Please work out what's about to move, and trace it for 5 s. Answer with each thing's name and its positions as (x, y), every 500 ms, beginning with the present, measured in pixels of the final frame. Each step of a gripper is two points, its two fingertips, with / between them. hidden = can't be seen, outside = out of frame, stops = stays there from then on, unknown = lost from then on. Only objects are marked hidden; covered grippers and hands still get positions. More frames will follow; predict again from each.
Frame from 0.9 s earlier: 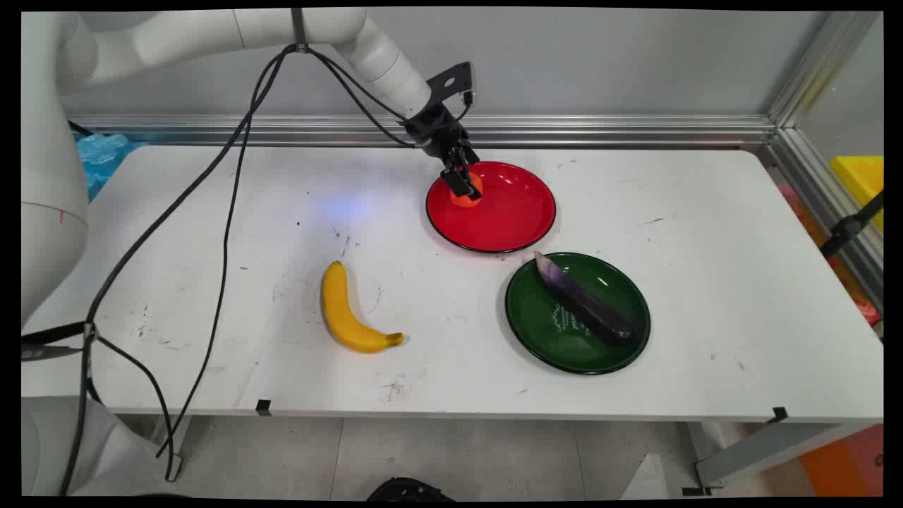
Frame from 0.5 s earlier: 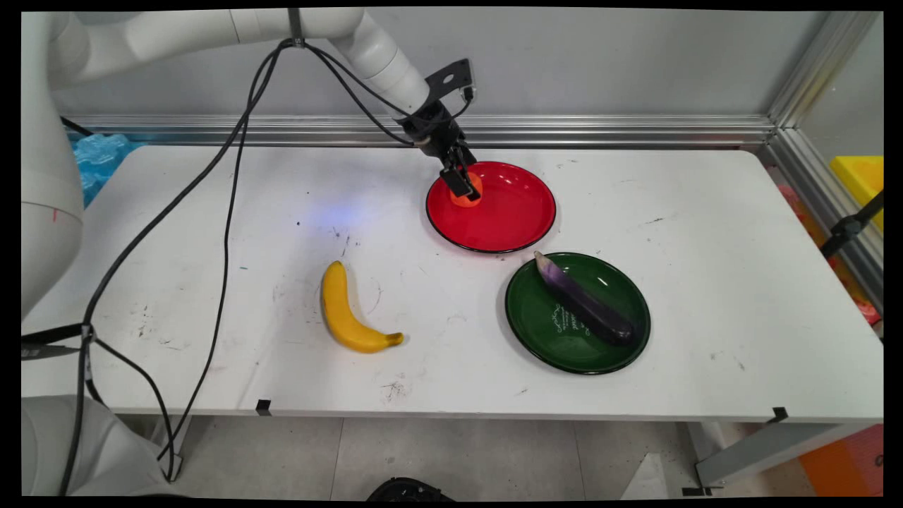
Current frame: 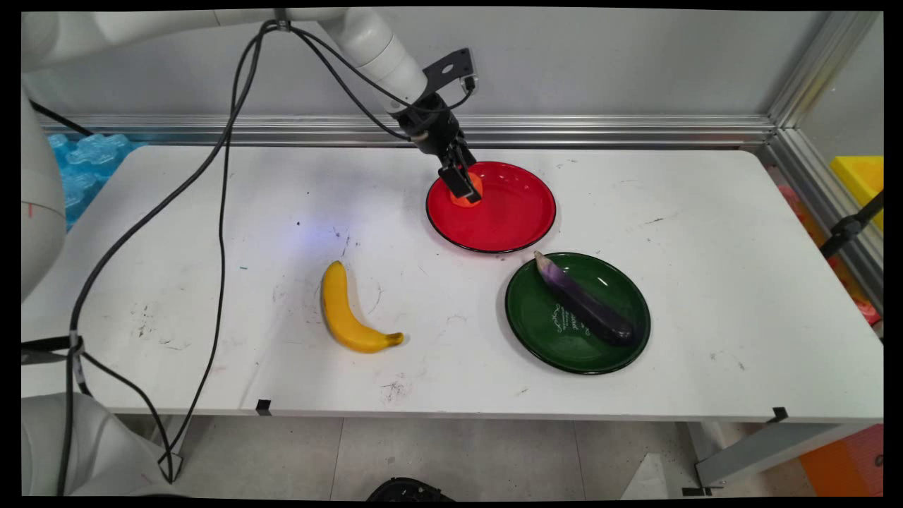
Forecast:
purple eggplant: (587, 303) (587, 303) (587, 303) (587, 303) (587, 303) (587, 303) (585, 303) (587, 300) (581, 275) (537, 235) (497, 207)
robot gripper: (476, 199)/(468, 171) (487, 224)/(487, 184) (517, 253)/(523, 210) (534, 279)/(555, 237) (550, 302)/(576, 258) (557, 313)/(586, 270) (567, 315)/(587, 282) (577, 311)/(589, 286) (571, 284)/(581, 260) (532, 245)/(540, 222) (495, 216)/(501, 195)

